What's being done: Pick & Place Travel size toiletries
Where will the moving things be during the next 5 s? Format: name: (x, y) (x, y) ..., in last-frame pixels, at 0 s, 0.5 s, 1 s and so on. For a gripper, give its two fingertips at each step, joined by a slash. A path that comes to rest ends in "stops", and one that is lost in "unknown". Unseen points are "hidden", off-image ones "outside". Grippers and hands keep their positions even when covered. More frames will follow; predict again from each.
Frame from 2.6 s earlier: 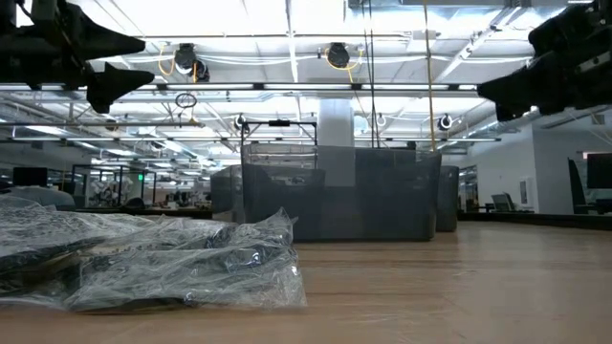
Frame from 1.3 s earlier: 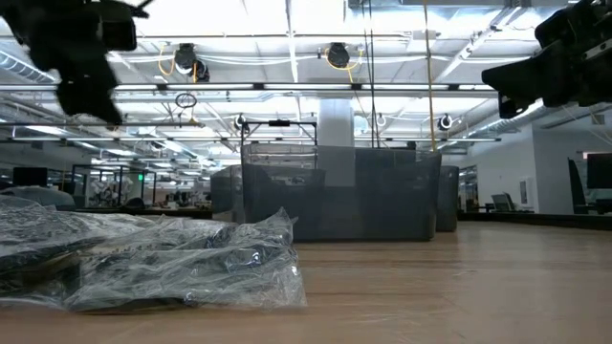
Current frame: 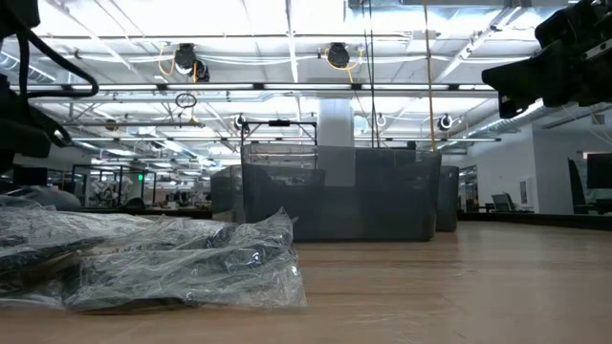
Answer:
gray travel-size bottle: (36, 202) (34, 202) (34, 202) (34, 202) (27, 193) (38, 170) (91, 142) (141, 119) (172, 76) (207, 87) (240, 106)
robot's left gripper: outside outside outside outside outside (28, 179)/(49, 169) (121, 117)/(131, 104) (159, 130)/(164, 115) (189, 83)/(186, 65) (213, 92)/(213, 77) (253, 112)/(258, 101)

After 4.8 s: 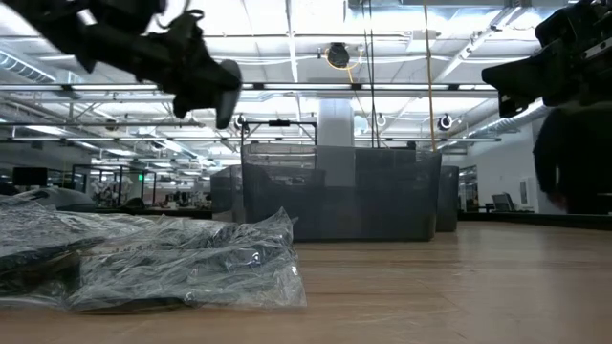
gray travel-size bottle: (228, 93) (259, 126) (258, 167) (255, 177) (252, 186) (251, 188) hidden hidden hidden hidden hidden
robot's left gripper: (239, 100)/(242, 86) (265, 135)/(272, 127) (261, 175)/(270, 170) (259, 194)/(269, 189) (258, 195)/(270, 189) (259, 183)/(274, 174) (255, 98)/(261, 77) (179, 95)/(181, 59) (97, 129)/(119, 102) outside/(43, 186) outside/(40, 234)

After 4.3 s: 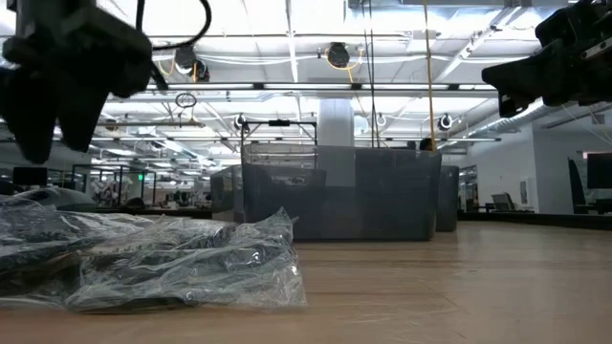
gray travel-size bottle: (50, 204) (50, 204) (50, 204) (51, 204) (57, 205) (57, 204) (103, 169) (162, 127) (220, 100) (266, 78) (282, 83)
robot's left gripper: (41, 166)/(76, 155) outside/(38, 219) (4, 231)/(43, 243) (8, 231)/(43, 243) (10, 233)/(33, 242) (23, 232)/(42, 241) (102, 190)/(119, 192) (173, 128)/(188, 121) (230, 113)/(242, 105) (276, 82)/(283, 71) (290, 81)/(295, 69)

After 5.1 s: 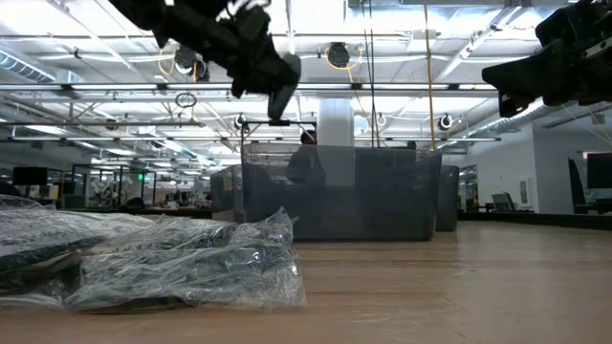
gray travel-size bottle: (284, 86) (280, 142) (269, 173) (266, 181) (265, 183) hidden hidden hidden hidden hidden hidden
robot's left gripper: (292, 92)/(297, 82) (287, 146)/(296, 138) (280, 183)/(290, 176) (280, 184)/(291, 175) (281, 181)/(293, 170) (270, 159)/(287, 142) (268, 109)/(279, 80) (210, 91)/(216, 33) (79, 167)/(74, 116) (13, 210)/(19, 152) (6, 246)/(18, 195)

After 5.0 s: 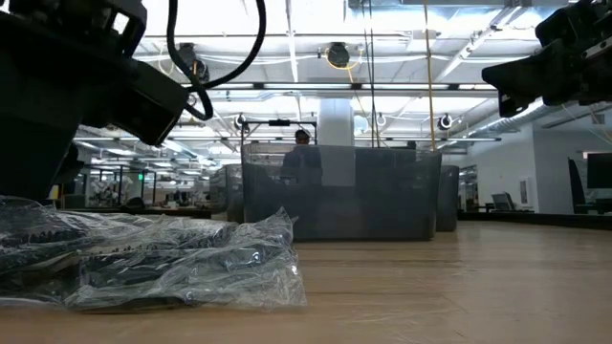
dark item in clear plastic bag: (46, 239) (44, 240) (41, 239) (39, 237) (42, 235) (49, 204) (114, 110) (240, 37) (296, 21) (321, 8) (341, 36)
robot's left gripper: (6, 246)/(18, 195) outside/(0, 209) outside/(0, 218) (13, 228)/(13, 227) (18, 221)/(18, 221) (26, 208)/(26, 208) (149, 72)/(149, 72) (225, 15)/(225, 15) (272, 5)/(272, 5) outside (315, 20)/(315, 20)

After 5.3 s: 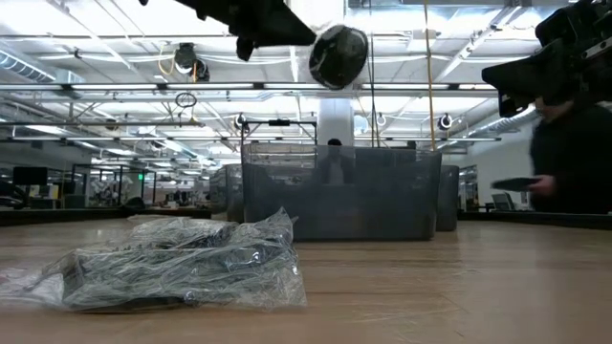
dark item in clear plastic bag: (338, 54) (341, 120) (325, 146) (309, 162) (308, 179) (310, 195) (311, 210) (312, 220) stops
dark item in clear plastic bag: (161, 269) (161, 269) (161, 269) (161, 269) (161, 269) (161, 269) (161, 269) (161, 269) (162, 272) (173, 263) (163, 258)
robot's left gripper: (312, 39)/(312, 39) (327, 99)/(327, 99) (302, 127)/(302, 127) (300, 126)/(300, 125) (299, 126)/(301, 122) (304, 95)/(305, 82) (214, 85)/(208, 58) (178, 212)/(147, 189) (195, 254)/(160, 251) (183, 259)/(158, 257) (171, 255)/(170, 255)

